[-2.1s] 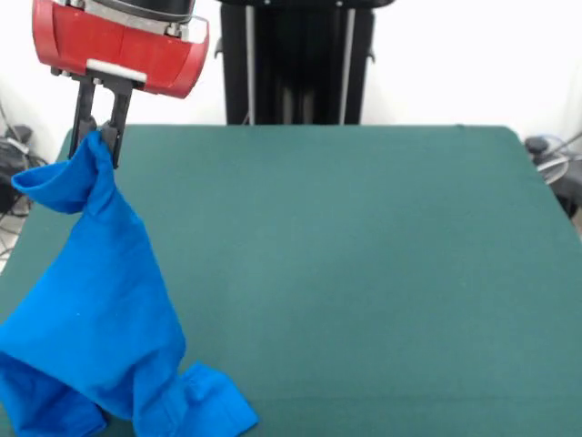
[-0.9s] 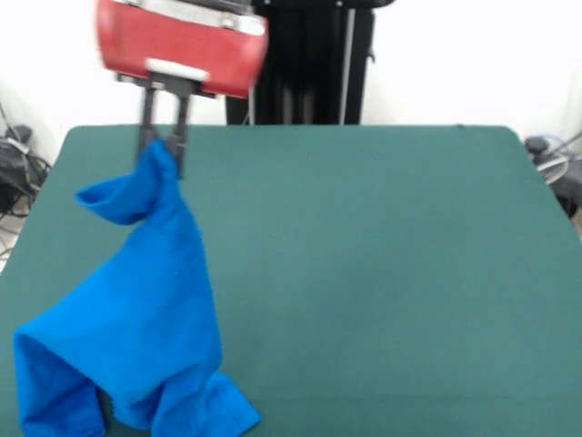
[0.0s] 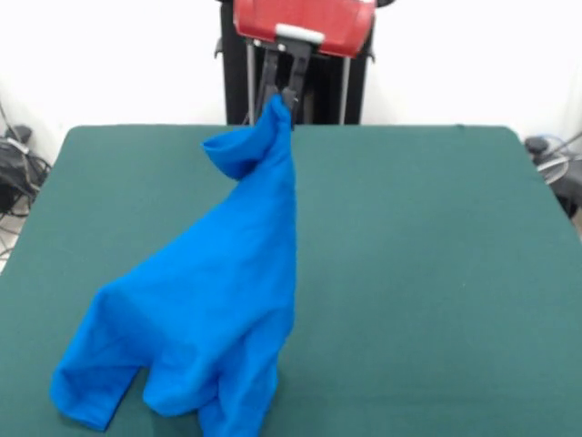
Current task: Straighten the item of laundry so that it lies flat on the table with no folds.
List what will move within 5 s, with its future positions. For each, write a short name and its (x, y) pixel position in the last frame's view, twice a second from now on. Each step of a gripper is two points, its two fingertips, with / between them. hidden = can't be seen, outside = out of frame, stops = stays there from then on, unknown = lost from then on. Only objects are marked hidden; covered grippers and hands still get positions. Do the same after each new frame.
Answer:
blue cloth: (206, 295) (192, 273) (187, 249) (191, 244) (220, 223) (251, 176) (269, 134) (260, 141) (257, 138) (254, 127) (260, 100)
gripper: (281, 129)/(281, 129) (231, 94)/(231, 94) (203, 62)/(203, 62) (212, 59)/(212, 59) (256, 43)/(256, 43) outside outside outside outside outside outside

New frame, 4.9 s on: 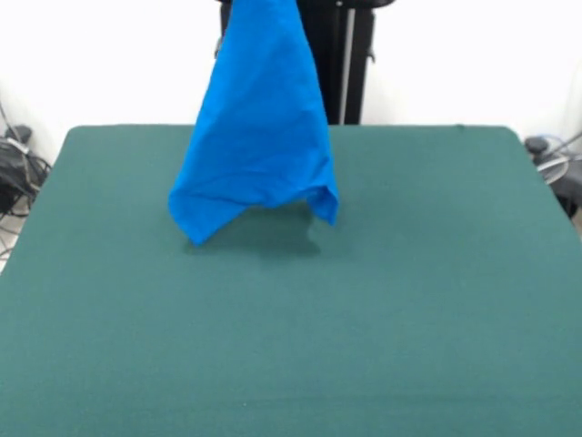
blue cloth: (257, 106) (270, 74) (260, 23) (227, 2) (223, 2) (198, 2) (73, 32) (145, 41) (165, 94) (213, 67) (226, 77)

